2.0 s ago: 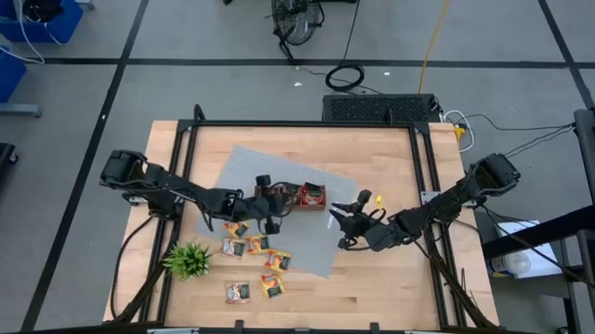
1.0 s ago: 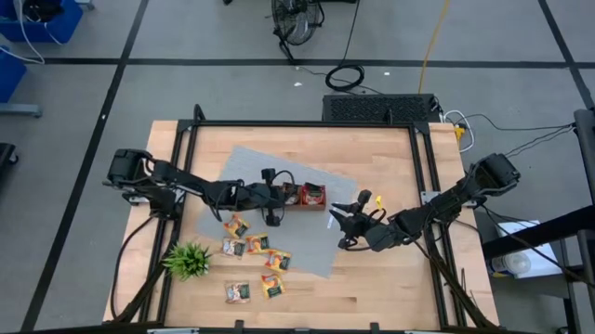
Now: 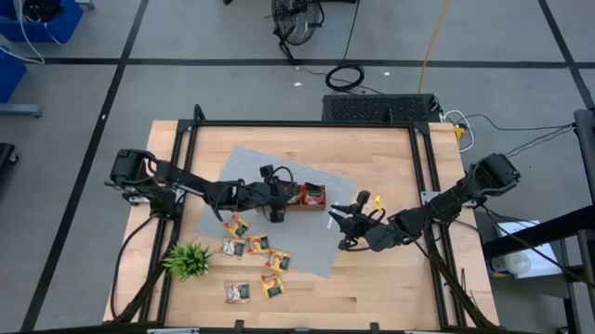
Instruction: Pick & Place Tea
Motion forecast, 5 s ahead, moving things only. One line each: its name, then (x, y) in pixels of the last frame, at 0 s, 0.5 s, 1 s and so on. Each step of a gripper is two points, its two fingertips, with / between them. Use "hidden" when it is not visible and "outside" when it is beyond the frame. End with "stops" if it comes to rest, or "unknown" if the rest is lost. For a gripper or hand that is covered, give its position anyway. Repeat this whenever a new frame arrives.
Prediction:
robot's left gripper: (292, 184)/(295, 196) (293, 184)/(297, 200) (285, 201)/(286, 205) (284, 197)/(284, 198) (286, 198)/(286, 198) (290, 206)/(290, 208) (291, 203)/(291, 208) (303, 204)/(300, 219) (299, 205)/(296, 216) (290, 204)/(289, 210) (288, 192)/(288, 195)

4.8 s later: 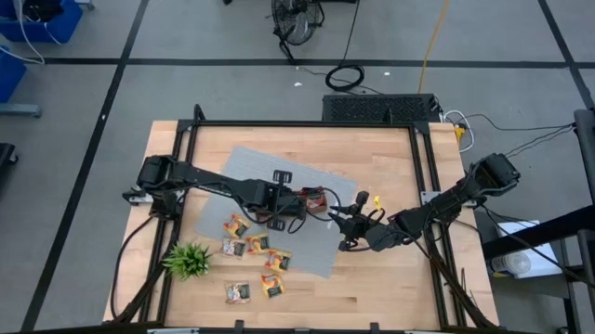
robot's left gripper: (288, 193)/(288, 197) (288, 201)/(288, 204) (289, 197)/(289, 206) (289, 192)/(289, 210) (286, 200)/(287, 216) (284, 184)/(288, 200) (291, 184)/(293, 200) (289, 188)/(291, 204) (289, 191)/(290, 207) (290, 194)/(290, 204) (289, 199)/(289, 200)

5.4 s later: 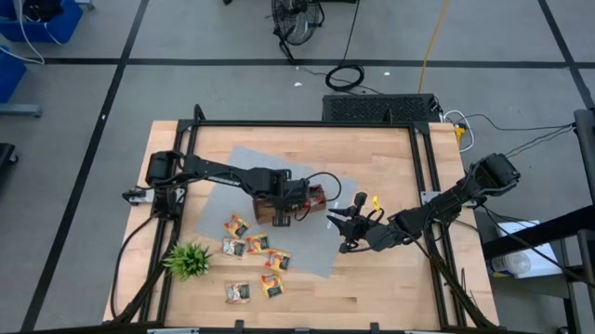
wooden tea box: (289, 204) (287, 200) (286, 195) stops
robot's left gripper: (287, 200)/(287, 201) (288, 194)/(288, 195) (285, 188)/(286, 191) (285, 187)/(285, 190) (281, 183)/(284, 193) (278, 176)/(281, 188) (281, 182)/(283, 194) (290, 176)/(292, 189) (278, 176)/(282, 189) (276, 175)/(279, 188) (274, 177)/(277, 190)
robot's right gripper: (326, 214)/(328, 209) (326, 214)/(328, 209) (326, 214)/(328, 209) (326, 214)/(328, 210) (326, 214)/(328, 210) (326, 214)/(328, 210) (326, 214)/(328, 210) (328, 212)/(330, 207) (322, 165)/(323, 161) (305, 154)/(305, 154) (301, 170)/(301, 170)

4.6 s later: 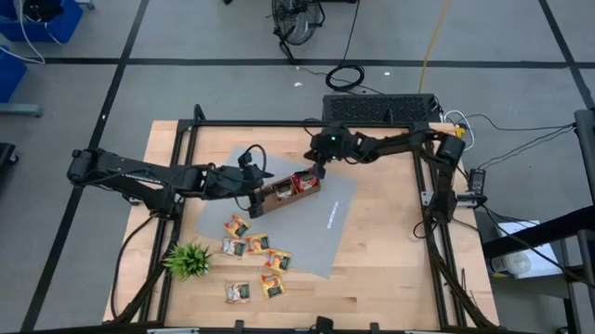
wooden tea box: (285, 192) (285, 197) (284, 203) (284, 208) stops
grey tea packet: (284, 191) (284, 196) (284, 201) (284, 206) stops
grey tea packet: (233, 247) (233, 247) (233, 247) (233, 247) hidden hidden hidden hidden hidden hidden (255, 225)
robot's left gripper: (275, 175)/(278, 189) (273, 177)/(276, 190) (273, 177)/(276, 190) (273, 177)/(276, 190) (255, 213)/(255, 226) (228, 234)/(228, 247) (223, 238)/(221, 251) (229, 242)/(228, 254) (229, 246)/(228, 256) (230, 246)/(230, 246) (246, 220)/(246, 220)
robot's right gripper: (303, 156)/(303, 156) (301, 173)/(301, 173) (307, 192)/(307, 192) (308, 196)/(308, 196) (327, 172)/(327, 172) (338, 188)/(338, 180) stops

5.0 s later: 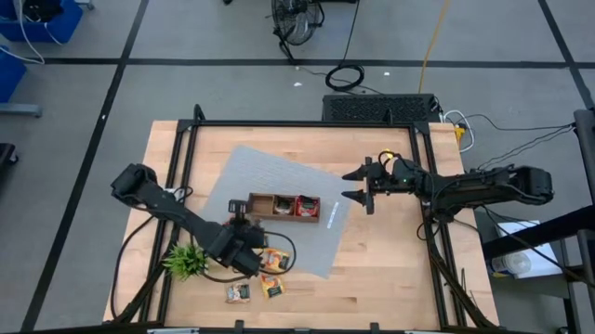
grey tea packet: (255, 225) (274, 207) (293, 189) (301, 182) (302, 183) (304, 184) (305, 188) hidden (284, 263) stops
robot's left gripper: (246, 220)/(246, 220) (278, 183)/(278, 183) (298, 181)/(298, 181) (299, 178)/(299, 178) (303, 182)/(303, 182) (304, 182)/(304, 182) (305, 185)/(305, 186) (312, 213)/(312, 216) (288, 232)/(288, 236) (280, 261)/(274, 281) (287, 259)/(279, 275)
robot's right gripper: (340, 192)/(340, 178) (318, 198)/(318, 182) (312, 197)/(311, 183) (312, 195)/(311, 183) (311, 192)/(310, 179) (310, 191)/(309, 183) (311, 191)/(311, 191) (330, 201)/(330, 201) (324, 234)/(324, 233) (322, 250)/(316, 233) (322, 250)/(317, 233)

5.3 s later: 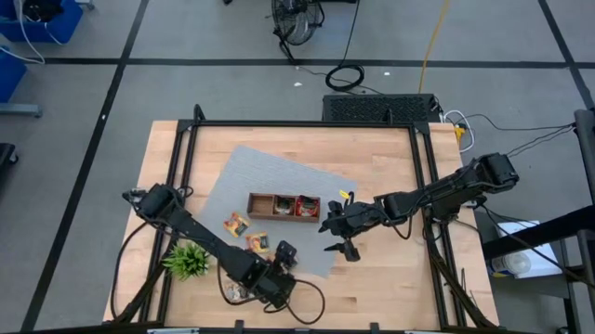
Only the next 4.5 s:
grey tea packet: (286, 260) hidden hidden hidden (286, 257) (286, 255) (283, 250) (280, 245) hidden hidden
robot's left gripper: (294, 261)/(286, 277) (299, 261)/(291, 276) (296, 258)/(289, 273) (286, 255)/(280, 270) (283, 255)/(278, 270) (278, 266)/(278, 268) (274, 258)/(274, 258) (282, 241)/(277, 247) (269, 235)/(275, 252) (273, 230)/(279, 248)

